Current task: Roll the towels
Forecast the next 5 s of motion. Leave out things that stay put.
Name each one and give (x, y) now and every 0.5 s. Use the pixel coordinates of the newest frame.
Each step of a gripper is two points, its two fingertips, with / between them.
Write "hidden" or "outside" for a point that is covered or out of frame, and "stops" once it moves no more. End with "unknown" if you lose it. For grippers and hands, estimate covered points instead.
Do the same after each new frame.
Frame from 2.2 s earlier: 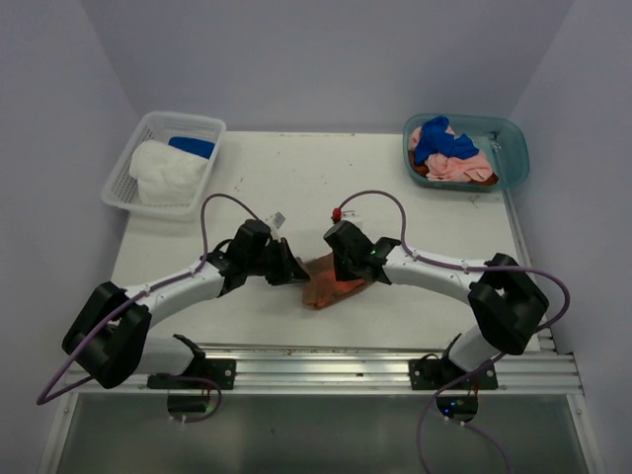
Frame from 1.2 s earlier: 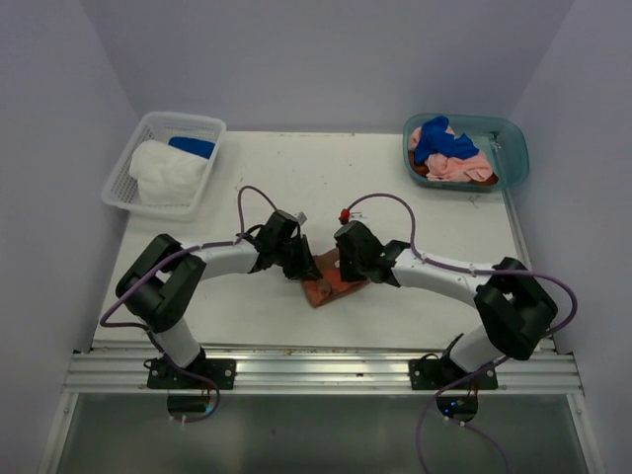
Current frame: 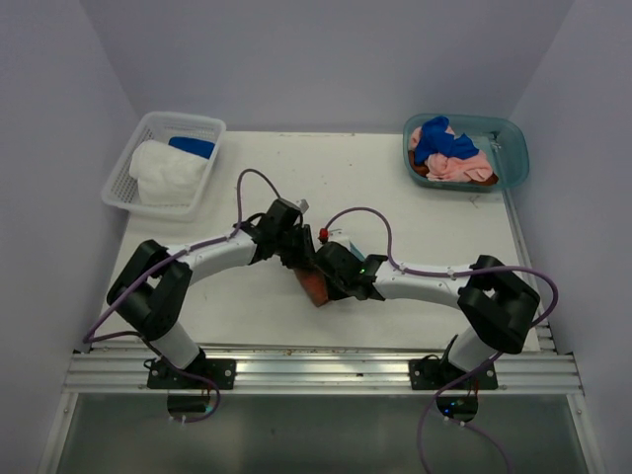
robot's left gripper: (314, 267)/(320, 265) (309, 264)/(313, 263) (299, 269)/(302, 269) (300, 269)/(303, 269) (299, 269)/(302, 268) (297, 267)/(300, 266) (289, 261)/(293, 259) (279, 272)/(299, 265) (286, 280)/(304, 273) (284, 283)/(299, 277) (291, 282)/(295, 280)
robot's right gripper: (331, 290)/(331, 290) (332, 290)/(332, 290) (330, 284)/(336, 282) (310, 288)/(316, 285) (305, 297)/(320, 287) (307, 298)/(318, 289) (312, 291)/(313, 291) (308, 296)/(309, 296) (307, 298)/(307, 298) (307, 299)/(307, 299) (299, 298)/(313, 290)

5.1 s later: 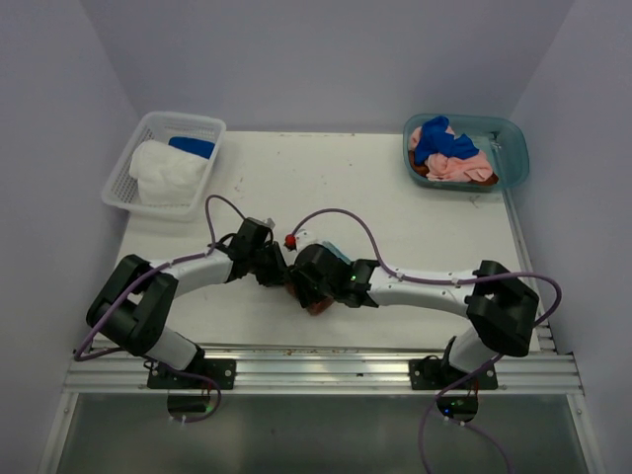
brown and orange towel: (320, 277) (319, 277) (316, 277) (312, 280) (310, 283) (308, 284) (308, 284) (309, 284) (311, 284) (317, 282) (317, 281)
robot's left gripper: (291, 282)/(294, 280) (290, 282)/(293, 281) (278, 280)/(292, 274) (270, 266)/(286, 259) (279, 267)/(289, 263) (283, 267)/(292, 263) (282, 268)/(289, 265) (284, 276)/(292, 274) (289, 277)/(295, 274) stops
robot's right gripper: (297, 294)/(311, 284) (297, 303)/(308, 292) (300, 296)/(301, 296) (296, 292)/(296, 292) (294, 293)/(295, 293) (293, 294)/(294, 294) (294, 294)/(294, 294) (294, 293)/(295, 293) (296, 293)/(296, 293) (310, 290)/(324, 288) (292, 294)/(296, 291)

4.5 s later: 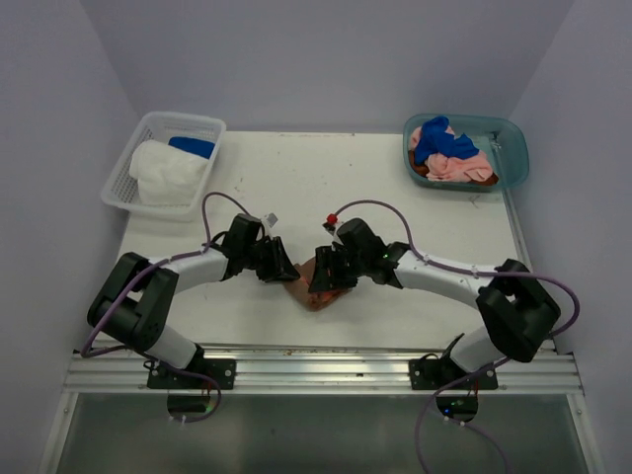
brown and orange towel: (317, 282) (317, 281) (316, 282) (315, 282) (316, 281) (317, 281) (317, 278) (316, 276) (315, 274) (312, 271) (308, 272)
robot's left gripper: (293, 278)/(299, 276) (294, 278)/(299, 276) (292, 278)/(299, 275) (277, 273)/(294, 268) (279, 282)/(295, 277) (290, 280)/(297, 277) (289, 279)/(296, 276) (289, 279)/(296, 277) (289, 279)/(295, 277) (287, 279)/(296, 276) (271, 277)/(295, 268)
robot's right gripper: (310, 290)/(324, 288) (292, 294)/(296, 291) (309, 292)/(311, 291) (307, 292)/(309, 291) (305, 291)/(306, 291) (304, 290)/(307, 289) (302, 288)/(313, 282) (295, 298)/(305, 289) (301, 298)/(313, 288) (305, 292)/(313, 286) (298, 290)/(299, 289)

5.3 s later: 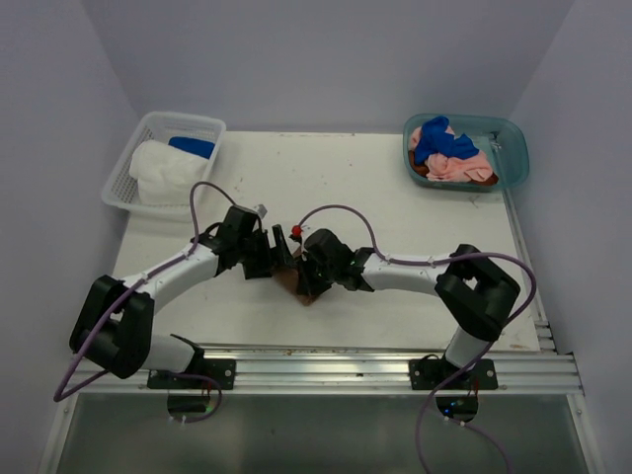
robot's left gripper: (272, 274)/(296, 265) (270, 283)/(294, 274) (281, 282)/(293, 278) (287, 281)/(294, 278) (288, 280)/(295, 277) (286, 280)/(295, 277) (276, 280)/(296, 272) (277, 280)/(298, 272) (284, 282)/(294, 278) stops
robot's right gripper: (300, 292)/(300, 291) (295, 293)/(296, 293) (296, 293)/(296, 292) (291, 294)/(305, 287) (293, 294)/(306, 282) (300, 293)/(302, 291) (298, 290)/(300, 289) (292, 295)/(293, 294) (293, 296)/(296, 295) (295, 292)/(310, 282) (284, 298)/(297, 282)

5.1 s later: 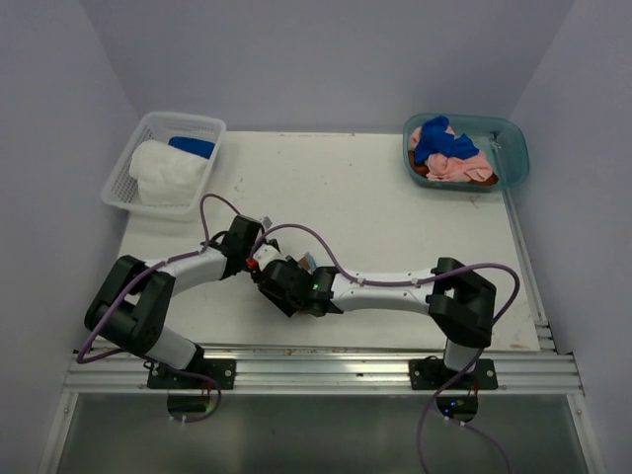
brown and orange towel: (298, 281) (297, 281) (297, 281) (297, 281) (297, 281) (297, 283) (293, 288) stops
robot's left gripper: (285, 282)/(293, 279) (285, 282)/(293, 279) (285, 282)/(293, 279) (285, 282)/(293, 279) (284, 283)/(292, 279) (275, 271)/(294, 262) (266, 272)/(286, 263) (272, 288)/(290, 279) (283, 288)/(291, 284) (283, 287)/(290, 284) (277, 286)/(291, 279)
robot's right gripper: (286, 299)/(299, 284) (290, 303)/(302, 288) (285, 299)/(299, 282) (278, 302)/(294, 283) (283, 304)/(295, 291) (292, 295)/(295, 293) (289, 297)/(291, 296) (288, 299)/(289, 298) (290, 295)/(304, 285) (275, 310)/(289, 292) (289, 299)/(290, 298)

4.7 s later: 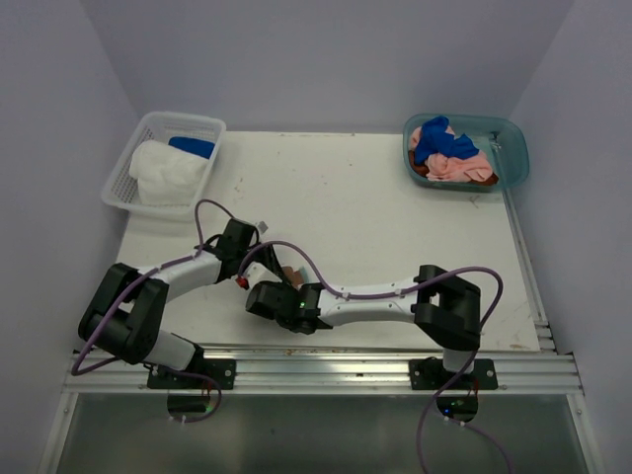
brown and orange towel: (293, 293) (294, 289) (295, 286) (298, 286) (300, 285) (298, 281) (257, 222) (218, 177) (195, 180) (171, 182) (162, 186)
robot's left gripper: (282, 287)/(290, 284) (272, 275)/(292, 266) (276, 283)/(295, 274) (286, 289)/(303, 280) (297, 288)/(310, 279) (297, 283)/(304, 279) (270, 232)/(277, 228) (209, 171)/(215, 164) (164, 153)/(169, 145) (156, 183)/(159, 174) (159, 190)/(161, 182)
robot's right gripper: (285, 307)/(291, 298) (301, 286)/(302, 285) (298, 287)/(299, 287) (301, 288)/(302, 288) (303, 287)/(304, 287) (301, 281)/(315, 278) (335, 257)/(353, 255) (338, 261)/(356, 259) (339, 264)/(357, 262) stops

